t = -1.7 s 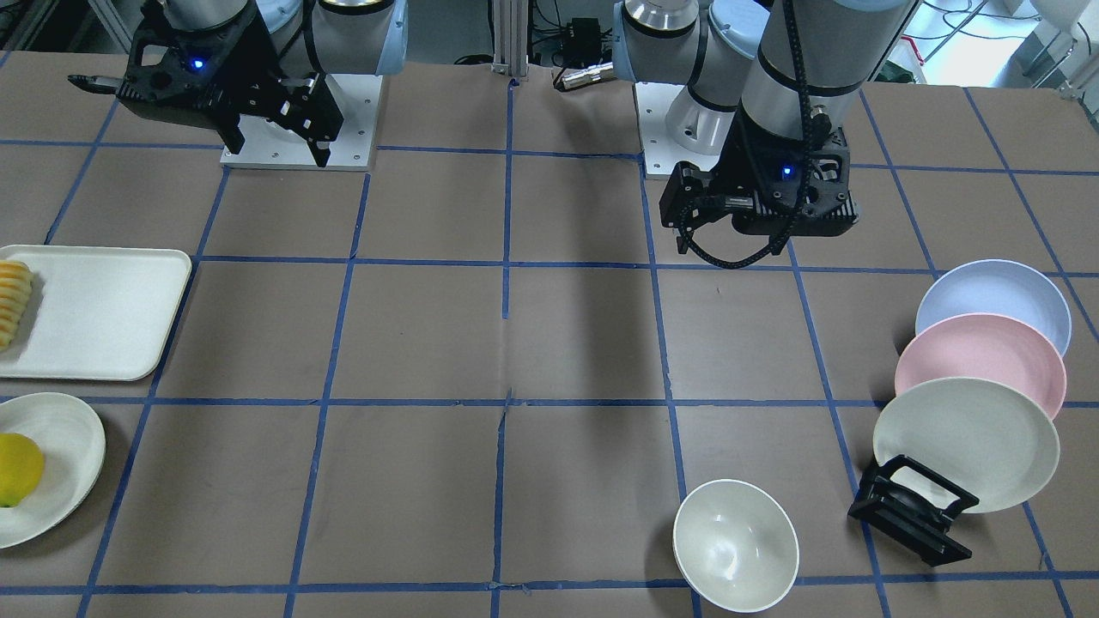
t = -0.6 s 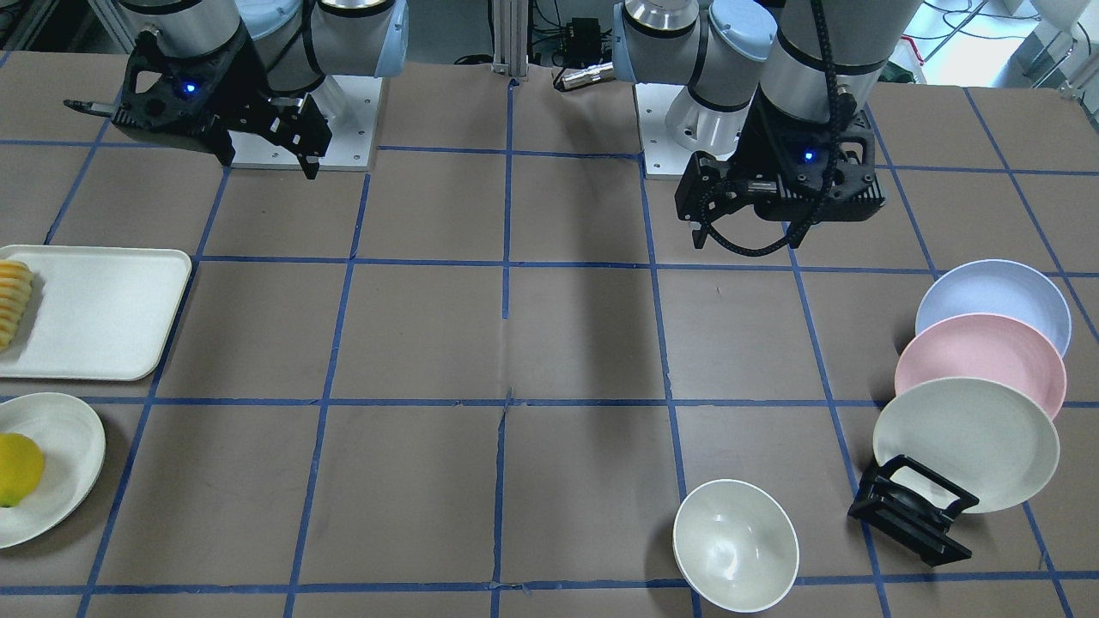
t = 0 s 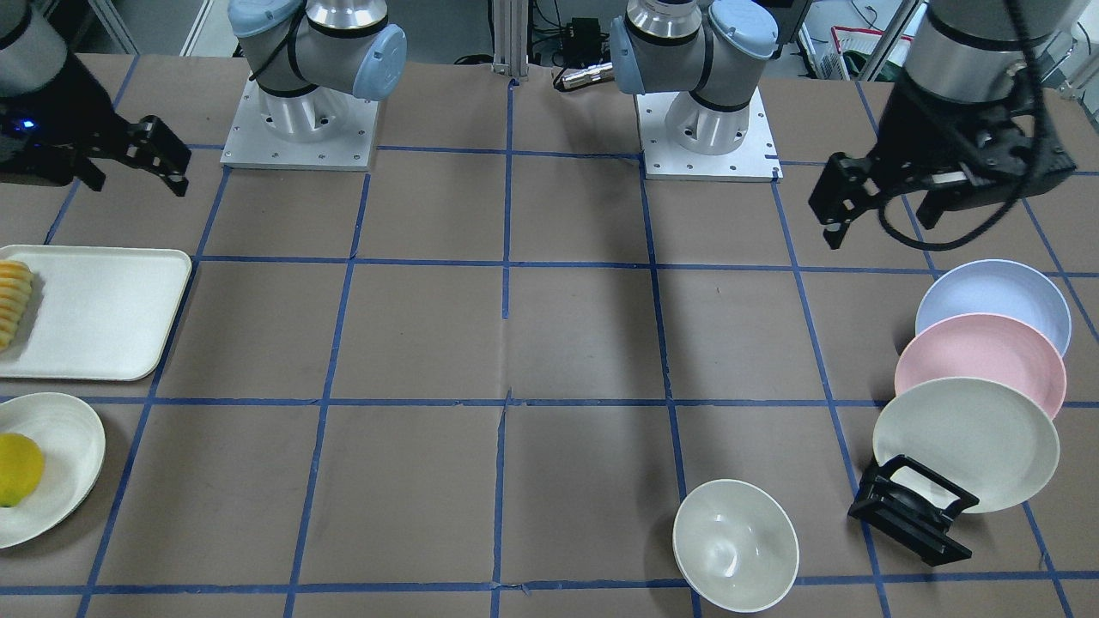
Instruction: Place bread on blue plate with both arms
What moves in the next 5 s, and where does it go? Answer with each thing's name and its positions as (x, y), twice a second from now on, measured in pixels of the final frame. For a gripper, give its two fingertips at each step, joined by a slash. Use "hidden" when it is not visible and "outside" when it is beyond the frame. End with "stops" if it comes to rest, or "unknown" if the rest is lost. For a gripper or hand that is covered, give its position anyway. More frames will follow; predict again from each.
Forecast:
striped yellow bread: (5, 306) (5, 306) (5, 306) (5, 306) (5, 306) (3, 294) (1, 278) (12, 264) (42, 254) (145, 249) (248, 245)
blue plate: (993, 318) (993, 318) (993, 318) (993, 318) (993, 318) (998, 314) (1005, 310) (1037, 285) (1086, 244) (1022, 250) (958, 256)
robot's left gripper: (915, 225)/(829, 242) (1062, 203)/(1003, 241) outside/(1078, 253) (1089, 226)/(1058, 274) (1061, 248)/(1029, 293) (1049, 269)/(1028, 296) (1038, 281)/(1038, 281) (1081, 252)/(1081, 252) outside outside (1059, 229)/(1059, 229)
robot's right gripper: (186, 190)/(108, 185) (86, 200)/(12, 201) (33, 251)/outside (15, 290)/outside (18, 301)/outside (23, 305)/outside outside outside (51, 253)/(42, 252) (168, 245)/(159, 244) (267, 244)/(259, 242)

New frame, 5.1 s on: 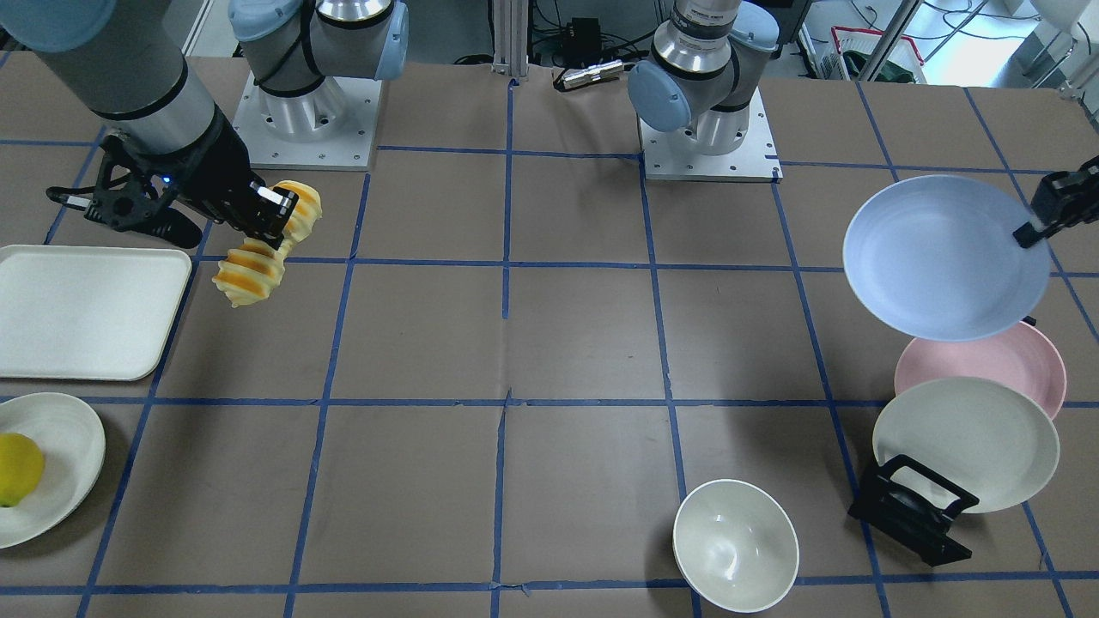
striped yellow bread: (268, 244) (302, 243) (336, 242) (348, 245) (351, 248) (366, 253) (400, 278) (444, 313) (487, 348) (496, 360) (496, 366)
blue plate: (946, 258) (776, 308) (605, 358) (536, 371) (504, 372) stops
robot's left gripper: (1025, 242)/(1025, 242) (835, 309)/(835, 309) (656, 360)/(656, 360) (577, 363)/(577, 363) (561, 367)/(561, 367) (575, 379)/(549, 376) (630, 389)/(569, 384) (702, 283)/(628, 282) (744, 178)/(664, 177) (757, 167)/(675, 166) (770, 157)/(687, 157)
robot's right gripper: (277, 243)/(269, 241) (326, 236)/(318, 234) (349, 243)/(342, 241) (359, 247)/(351, 245) (360, 249)/(353, 247) (366, 250)/(358, 248) (406, 281)/(399, 280) (465, 323)/(458, 322) (502, 332)/(495, 332) (506, 342)/(499, 343) (516, 360)/(502, 361)

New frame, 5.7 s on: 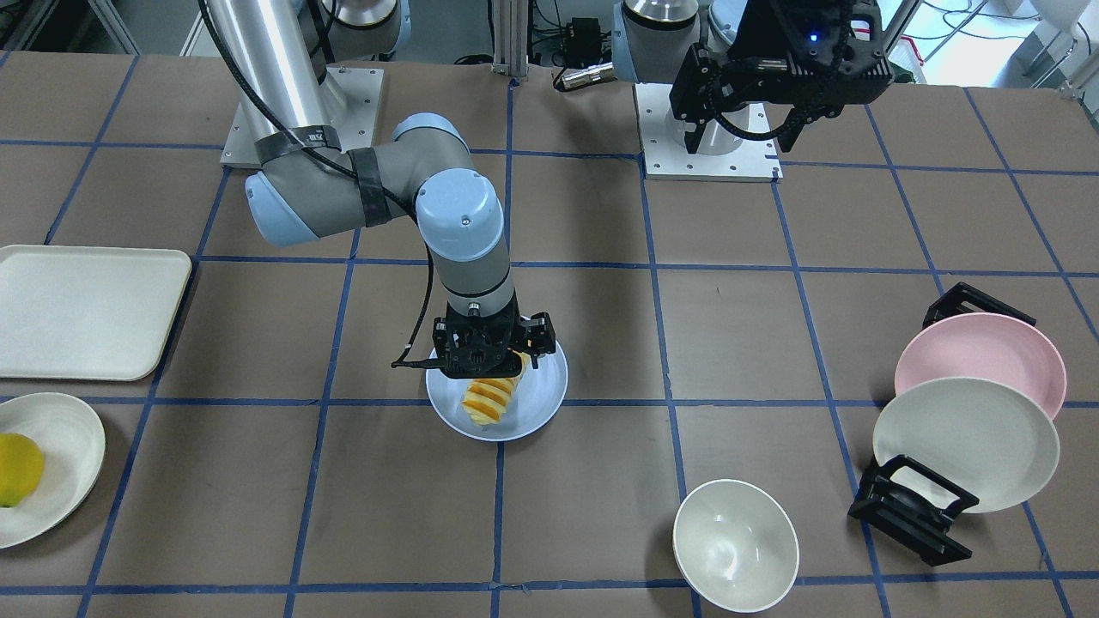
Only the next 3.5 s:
robot's right gripper: (533, 360)/(471, 362) (459, 335)/(391, 329) (377, 241)/(303, 229) (324, 182)/(242, 169) (315, 182)/(233, 170) stops

